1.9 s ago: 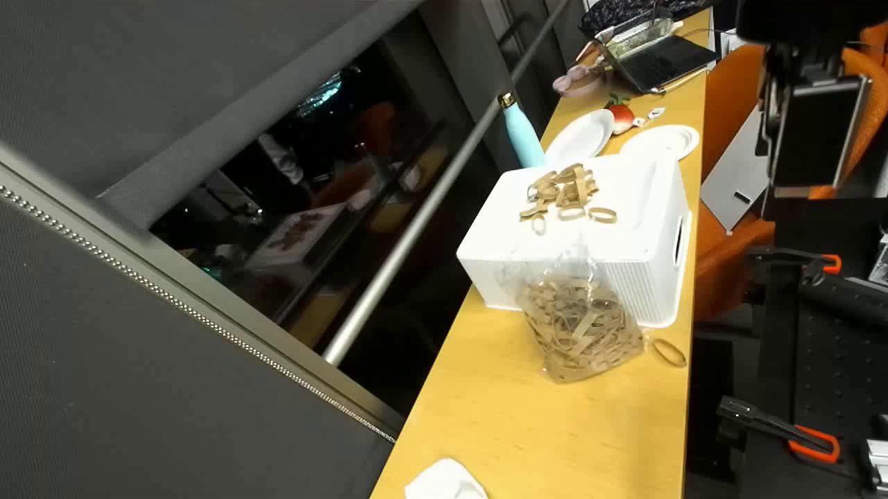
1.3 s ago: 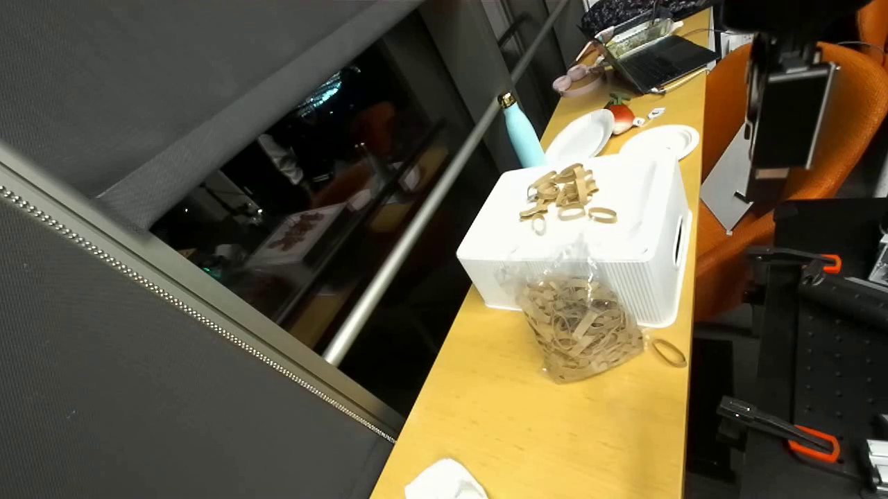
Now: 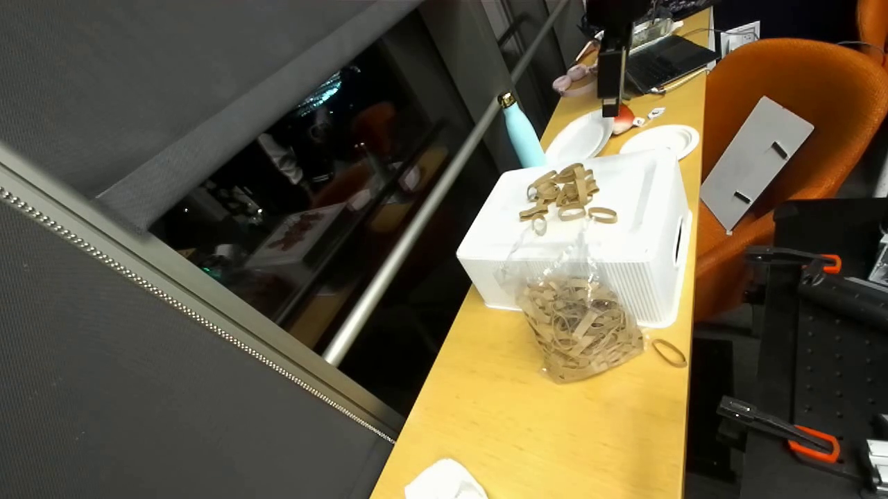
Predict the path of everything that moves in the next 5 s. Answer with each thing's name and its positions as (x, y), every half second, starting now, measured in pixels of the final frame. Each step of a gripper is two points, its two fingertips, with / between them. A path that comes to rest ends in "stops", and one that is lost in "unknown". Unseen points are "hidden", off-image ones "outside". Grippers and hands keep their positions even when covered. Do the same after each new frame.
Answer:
bunch of tan rubber bands: (562, 183) (562, 183) (562, 183) (562, 183) (562, 184) (558, 182) (537, 166) (507, 173) (490, 198) (497, 207) (515, 213)
gripper: (620, 81)/(612, 115) (587, 116)/(584, 146) (572, 154)/(569, 181) (570, 168)/(567, 194) (565, 183)/(564, 195) (559, 187)/(559, 188) (542, 166)/(541, 166) (503, 173)/(503, 174) (480, 205)/(480, 206) (491, 209)/(491, 210) (513, 213)/(513, 214)

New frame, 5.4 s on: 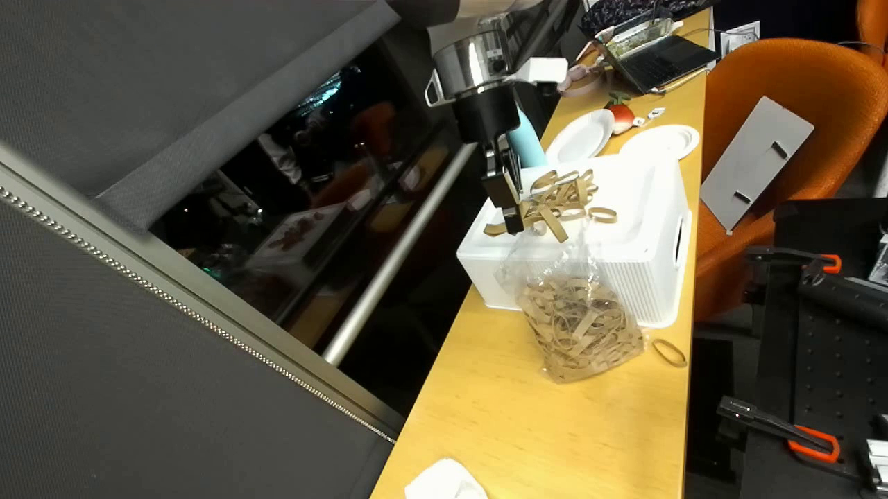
bunch of tan rubber bands: (526, 225) (525, 240) (524, 255) (545, 249) (568, 232) (576, 223) (566, 223) (555, 235) (548, 244) (556, 268) (563, 284)
gripper: (518, 230)/(518, 230) (515, 244)/(515, 245) (520, 261)/(519, 261) (536, 260)/(536, 261) (572, 240)/(572, 241) (574, 233)/(574, 234) (562, 231)/(562, 232) (549, 245)/(549, 246) (546, 256)/(546, 256) (539, 246)/(534, 258) (519, 205)/(509, 223)

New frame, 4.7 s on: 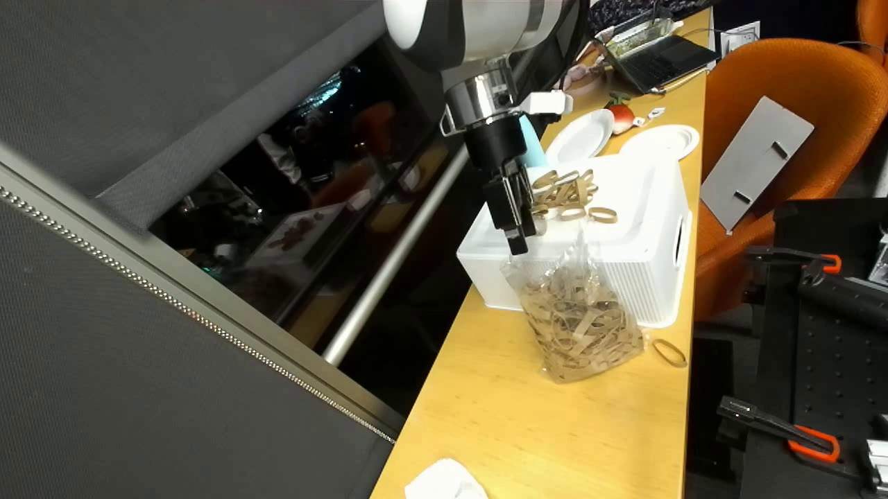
white plastic bin: (576, 236) (576, 236) (576, 236) (576, 236) (576, 236) (575, 236) (566, 236) (563, 236) (562, 236) (560, 236) (555, 237)
bunch of tan rubber bands: (566, 195) (566, 195) (566, 195) (566, 195) (566, 195) (565, 196) (553, 197) (547, 199) (546, 200) (543, 202) (536, 205)
small bunch of tan rubber bands: (584, 187) (584, 187) (584, 187) (584, 187) (584, 187) (583, 187) (571, 187) (568, 186) (567, 186) (563, 187) (556, 189)
gripper: (530, 235)/(521, 252) (529, 172)/(519, 189) (585, 151)/(580, 174) (595, 167)/(595, 197) (593, 170)/(596, 204) (592, 163)/(596, 199) (570, 170)/(572, 206) (548, 177)/(547, 213) (552, 177)/(549, 212) (548, 183)/(545, 217) (539, 197)/(537, 214)

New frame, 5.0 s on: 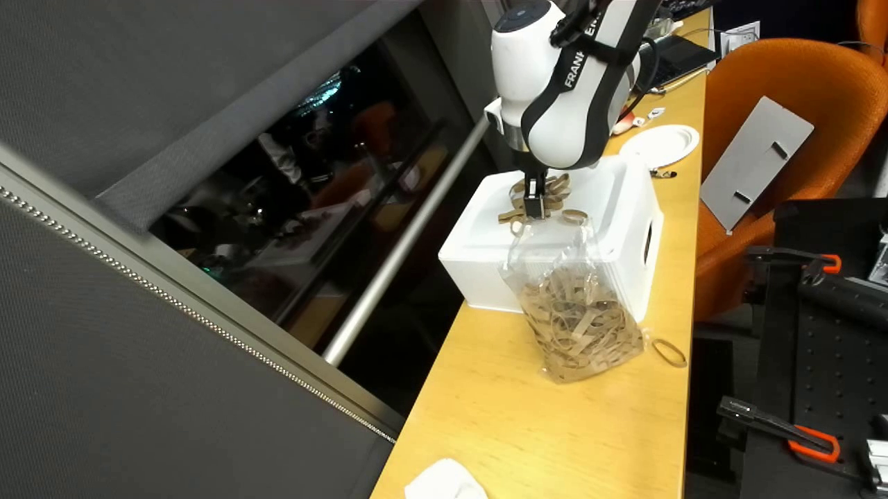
bunch of tan rubber bands: (536, 205) (529, 202) (519, 199) (489, 191) (481, 204) (503, 226) (520, 244) (533, 249) (544, 244) (550, 239) (557, 235)
gripper: (539, 197)/(537, 214) (529, 211)/(529, 214) (522, 188)/(522, 190) (489, 174)/(489, 176) (480, 200)/(480, 202) (503, 220)/(502, 222) (521, 245)/(520, 247) (536, 252)/(535, 253) (543, 247)/(543, 249) (556, 241)/(555, 243) (561, 235)/(560, 237)

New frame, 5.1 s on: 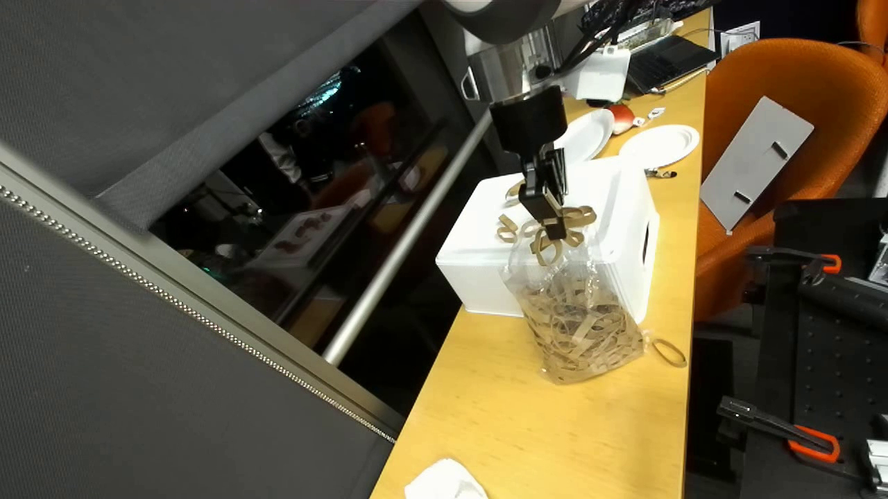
bunch of tan rubber bands: (558, 234) (556, 234) (554, 234) (554, 239) (560, 255) (565, 270) (568, 277) stops
gripper: (559, 234)/(558, 236) (550, 232)/(549, 234) (548, 239)/(547, 240) (547, 240)/(545, 246) (543, 232)/(538, 251) (532, 198)/(521, 231) (561, 143)/(551, 174) (568, 140)/(563, 170) (571, 164)/(567, 193) (565, 169)/(563, 198) (555, 173)/(555, 201)

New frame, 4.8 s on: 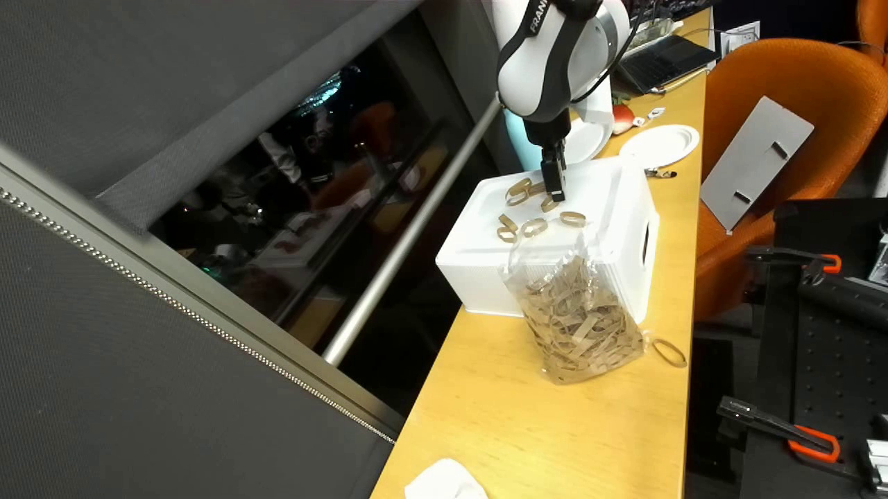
small bunch of tan rubber bands: (551, 193) (551, 194) (549, 195) (547, 198) (542, 196) (531, 200) (520, 195) (516, 201) (521, 225) (528, 245) (528, 254)
gripper: (561, 171)/(560, 200) (549, 176)/(549, 205) (550, 179)/(550, 208) (548, 190)/(548, 208) (542, 202)/(542, 203) (528, 205)/(528, 206) (515, 193)/(514, 194) (506, 191)/(506, 192) (516, 226)/(516, 227) (521, 243)/(521, 244) (526, 249)/(526, 252)

